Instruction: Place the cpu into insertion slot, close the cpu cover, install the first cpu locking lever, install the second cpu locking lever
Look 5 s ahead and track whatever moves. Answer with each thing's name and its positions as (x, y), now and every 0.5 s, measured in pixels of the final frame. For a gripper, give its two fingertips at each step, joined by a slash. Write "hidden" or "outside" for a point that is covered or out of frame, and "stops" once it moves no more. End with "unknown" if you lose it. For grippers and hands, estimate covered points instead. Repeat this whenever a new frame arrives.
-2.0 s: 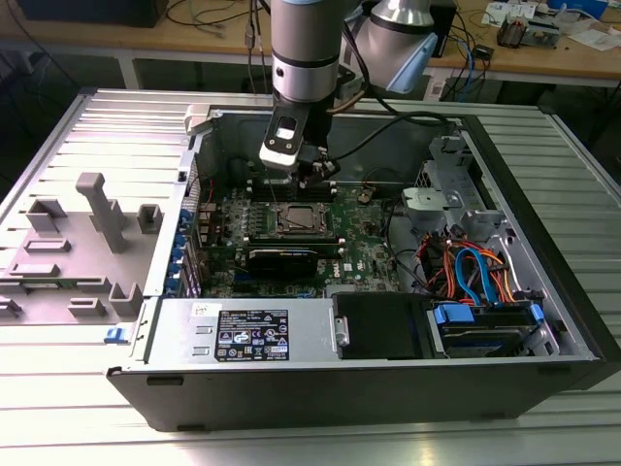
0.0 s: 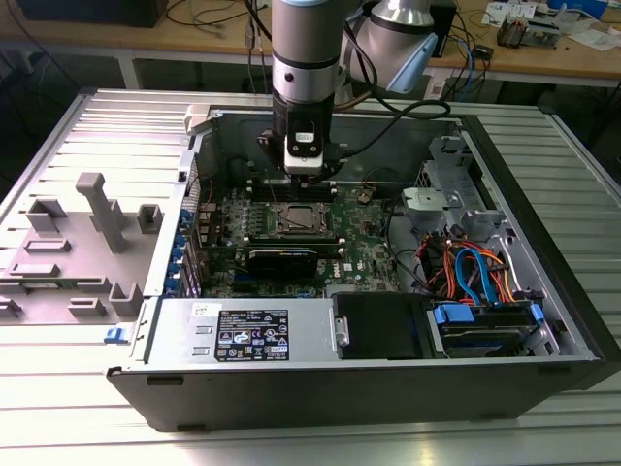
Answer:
gripper: (298, 194)/(298, 194) (298, 194)/(298, 194) (298, 194)/(298, 194) (297, 194)/(297, 194) (297, 195)/(296, 195) (298, 195)/(297, 195) (299, 195)/(298, 195) (299, 195)/(298, 195) (297, 195)/(297, 195) (290, 195)/(289, 195) (285, 195)/(285, 195)

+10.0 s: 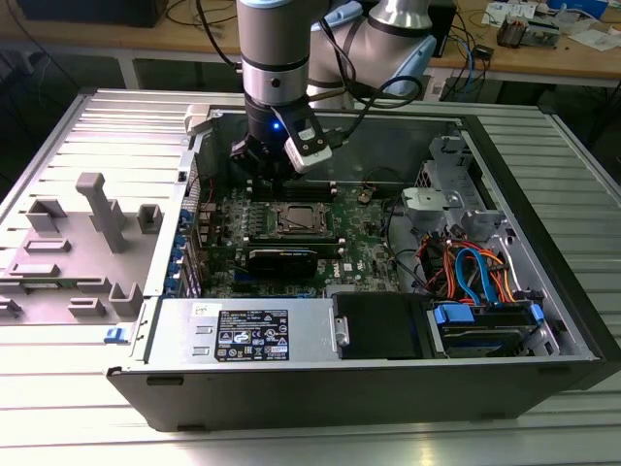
gripper: (278, 195)/(278, 195) (277, 195)/(276, 195) (268, 195)/(268, 195) (262, 195)/(262, 195) (259, 192)/(258, 192) (258, 190)/(258, 190) (258, 188)/(258, 188) (259, 185)/(258, 185) (259, 183)/(258, 183) stops

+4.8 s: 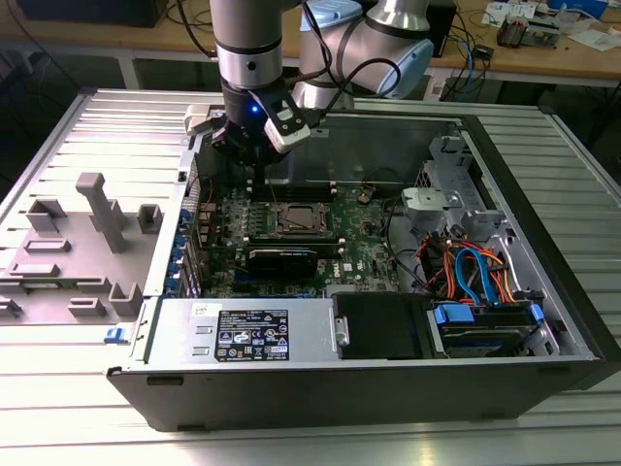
metal CPU locking lever: (272, 190) (273, 190) (274, 190) (275, 189) (275, 189) (281, 191) (290, 193) stops
gripper: (260, 180)/(260, 180) (263, 179)/(262, 179) (266, 179)/(265, 179) (268, 179)/(268, 180) (269, 180)/(269, 180) (270, 179)/(269, 180) (277, 180)/(277, 180) stops

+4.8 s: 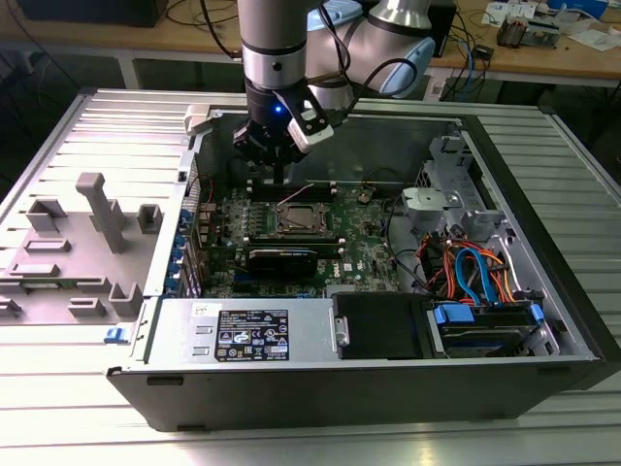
gripper: (279, 180)/(279, 180) (280, 180)/(280, 180) (280, 180)/(280, 180) (280, 180)/(280, 180) (282, 180)/(281, 180) (282, 181)/(282, 181) (282, 181)/(282, 181) (283, 181)/(282, 181) (284, 183)/(284, 183) (287, 186)/(286, 186) (289, 189)/(288, 189)

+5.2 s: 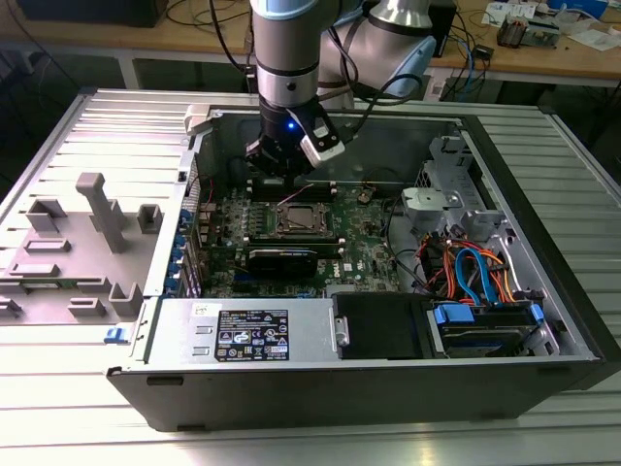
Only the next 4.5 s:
gripper: (289, 190)/(288, 190) (289, 190)/(289, 190) (289, 190)/(289, 190) (289, 190)/(289, 190) (292, 191)/(291, 191) (292, 191)/(291, 191) (295, 190)/(295, 190) (296, 189)/(296, 189) (301, 190)/(300, 190) (303, 191)/(303, 191)

